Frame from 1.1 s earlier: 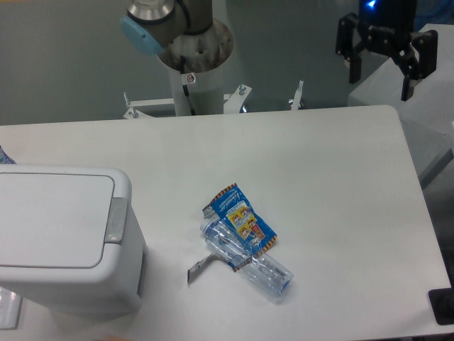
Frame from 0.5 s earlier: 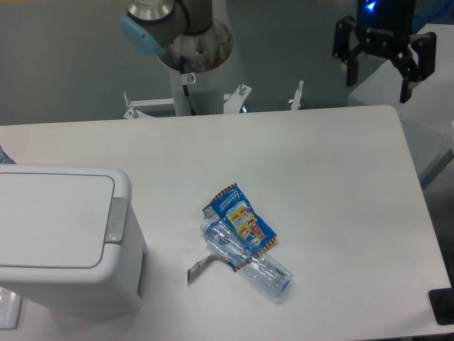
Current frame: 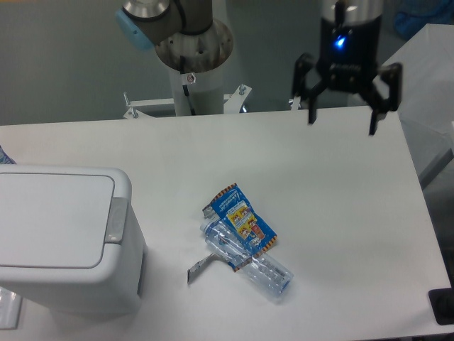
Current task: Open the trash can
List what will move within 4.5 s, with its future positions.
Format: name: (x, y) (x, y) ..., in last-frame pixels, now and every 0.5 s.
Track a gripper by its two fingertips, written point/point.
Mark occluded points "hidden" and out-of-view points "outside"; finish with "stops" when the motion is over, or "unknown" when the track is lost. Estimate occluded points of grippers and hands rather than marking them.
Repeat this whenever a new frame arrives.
white trash can lid: (51, 220) (51, 220) (51, 220) (51, 220) (51, 220) (51, 220) (51, 220) (26, 206) hidden hidden
gripper: (371, 130)/(315, 120) (327, 178)/(268, 176) (257, 193)/(200, 196) (210, 212)/(154, 219) (190, 213)/(135, 220) (180, 219)/(126, 226) (179, 221)/(125, 228) (177, 223)/(123, 230) (177, 222)/(122, 230) (234, 221)/(172, 230)

